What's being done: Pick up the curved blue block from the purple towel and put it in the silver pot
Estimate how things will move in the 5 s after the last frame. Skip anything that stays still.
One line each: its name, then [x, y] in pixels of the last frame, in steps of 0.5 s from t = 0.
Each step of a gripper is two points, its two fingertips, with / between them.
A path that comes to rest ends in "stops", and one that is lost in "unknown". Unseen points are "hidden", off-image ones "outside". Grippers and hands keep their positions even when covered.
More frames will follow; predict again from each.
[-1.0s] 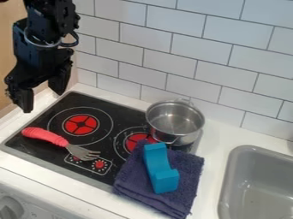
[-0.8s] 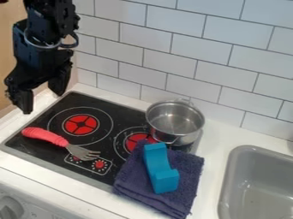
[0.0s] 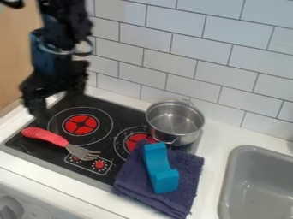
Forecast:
curved blue block: [161, 168] [161, 168] [161, 168] [162, 169] [163, 172] [162, 178] [163, 178] [154, 171] [149, 141] [158, 122] [171, 114]
black robot gripper: [42, 122]/[74, 103] [81, 127]/[116, 110] [117, 137]/[155, 122] [129, 154]/[168, 144] [135, 168]/[175, 160] [136, 176]/[173, 169] [139, 175]/[169, 169] [131, 168]/[160, 162] [126, 139]/[154, 133] [137, 122]/[163, 116] [152, 113]/[175, 108]

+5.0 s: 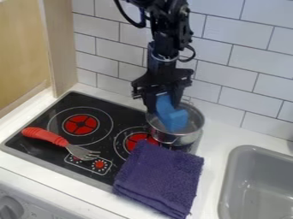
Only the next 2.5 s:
curved blue block: [171, 114] [171, 120] [169, 119] [165, 117] stops
silver pot: [175, 123] [169, 121] [166, 120] [164, 118] stops
black robot gripper: [152, 113]/[175, 108] [155, 123]/[178, 118] [151, 119]/[178, 114] [146, 107]/[175, 101] [144, 90]/[175, 83] [145, 73]/[178, 64]

